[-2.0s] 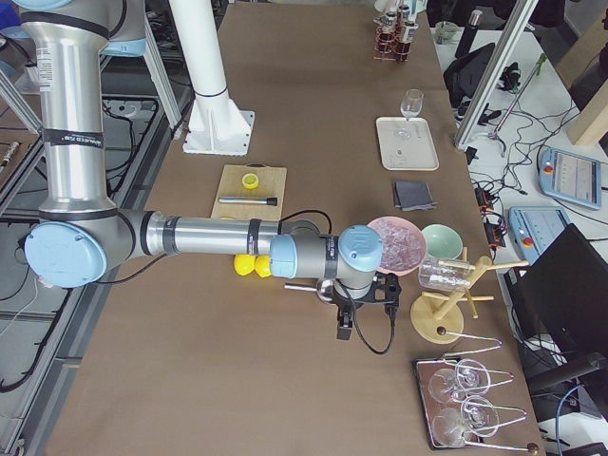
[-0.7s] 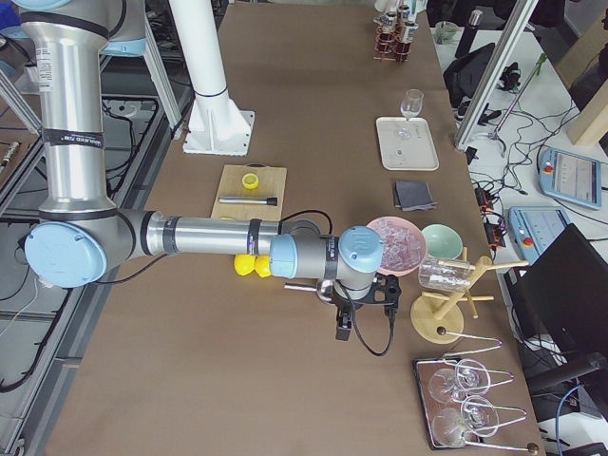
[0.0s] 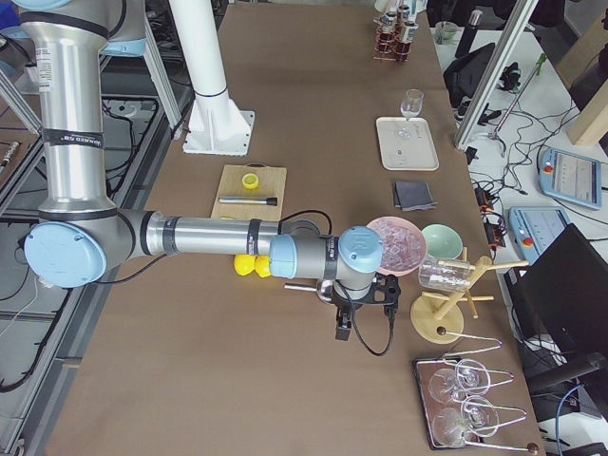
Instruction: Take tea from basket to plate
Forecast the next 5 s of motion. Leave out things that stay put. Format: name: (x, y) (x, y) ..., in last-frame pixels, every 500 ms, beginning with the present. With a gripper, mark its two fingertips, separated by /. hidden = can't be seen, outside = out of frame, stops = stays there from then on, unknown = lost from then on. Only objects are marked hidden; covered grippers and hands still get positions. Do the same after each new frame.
robot's right gripper: (344, 300)/(341, 333) (345, 298)/(342, 331) (350, 273)/(351, 305) (352, 238)/(359, 266) (358, 190)/(370, 215) (364, 139)/(382, 159) (369, 128)/(392, 142) (376, 122)/(401, 132) (380, 124)/(406, 133) (363, 126)/(388, 136) (342, 127)/(367, 135)

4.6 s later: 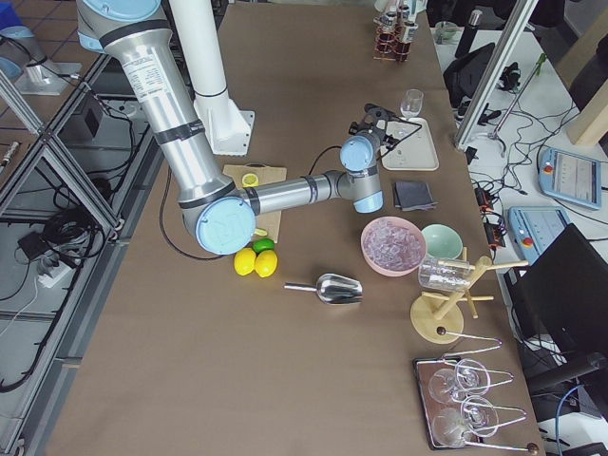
copper wire basket: (393, 38) (393, 38) (393, 38) (387, 38) (367, 39) (348, 40) (334, 58) (324, 86) (315, 101) (307, 110) (312, 117)
tea bottle with white cap: (405, 40) (405, 40) (405, 40) (399, 40) (379, 42) (359, 43) (346, 62) (338, 91) (328, 107) (320, 118) (322, 124)
tea bottle with white cap: (386, 33) (386, 33) (386, 33) (380, 33) (360, 31) (341, 30) (326, 47) (315, 77) (306, 92) (298, 102) (300, 109)
tea bottle with white cap: (401, 28) (401, 28) (401, 28) (396, 27) (379, 27) (362, 26) (349, 42) (338, 70) (330, 84) (323, 94) (325, 99)
robot's left gripper: outside outside outside outside outside outside (333, 10)/(338, 9) (326, 43)/(332, 42) (320, 62)/(326, 62) (318, 70)/(323, 70) (316, 77)/(321, 77)
robot's right gripper: (360, 124)/(385, 134) (341, 127)/(366, 135) (337, 126)/(362, 134) (337, 124)/(361, 131) (337, 124)/(361, 131) (337, 124)/(361, 132) (337, 124)/(361, 132) (336, 123)/(361, 131) (333, 124)/(357, 131) (332, 121)/(356, 126) (331, 119)/(356, 123)

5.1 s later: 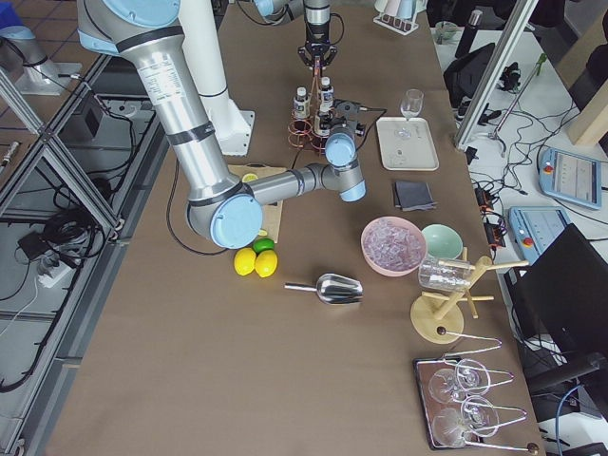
tea bottle with white cap: (322, 125) hidden hidden hidden hidden hidden hidden hidden (334, 123) (343, 116) (357, 105)
robot's right gripper: (331, 118)/(355, 122) (326, 105)/(350, 109) (315, 93)/(339, 97) (308, 97)/(331, 101) (306, 103)/(329, 104) (307, 108)/(329, 107) (314, 107)/(328, 106) (321, 106)/(330, 105) (330, 96)/(339, 96) (342, 73)/(352, 75) (359, 67)/(369, 69)

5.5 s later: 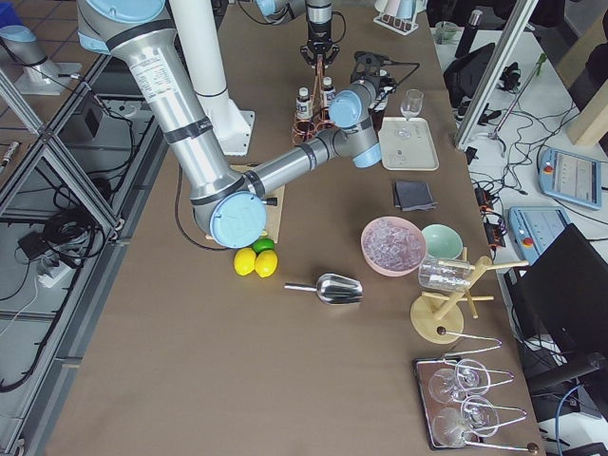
copper wire basket: (315, 120) (320, 118) (326, 110) (333, 101) (342, 90) (359, 66) (372, 57) (384, 50) (393, 45) stops
tea bottle with white cap: (377, 107) (420, 128) (420, 132) (416, 135) (411, 138) (407, 138) hidden hidden hidden hidden (409, 137)
tea bottle with white cap: (303, 112) (306, 110) (313, 102) (320, 93) (330, 80) (347, 58) (360, 49) (373, 42) (384, 37) (386, 39) (387, 41)
tea bottle with white cap: (327, 102) (330, 100) (337, 92) (345, 84) (354, 72) (369, 49) (381, 42) (392, 36) (402, 32) stops
robot's left gripper: (318, 76)/(323, 76) (321, 71)/(326, 71) (326, 60)/(331, 60) (335, 53)/(341, 52) (357, 27)/(362, 27) (370, 7)/(375, 7) (386, 2)/(390, 2) (397, 1)/(402, 0) outside stops
robot's right gripper: (407, 84)/(417, 87) (429, 103)/(437, 107) (426, 109)/(434, 113) (421, 113)/(428, 117) (414, 114)/(421, 118) (411, 109)/(422, 116) (410, 105)/(429, 115) (424, 118)/(445, 130) (429, 148)/(448, 166) (416, 169)/(428, 192) (379, 202)/(384, 226)

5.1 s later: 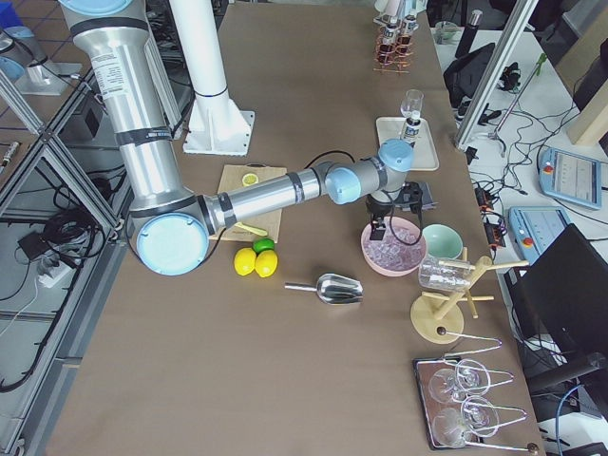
robot's left gripper: outside outside outside outside outside outside stops
robot's right gripper: (371, 212)/(374, 237) (349, 254)/(345, 281) (344, 279)/(336, 307) (335, 296)/(331, 328) (334, 301)/(330, 332) stops

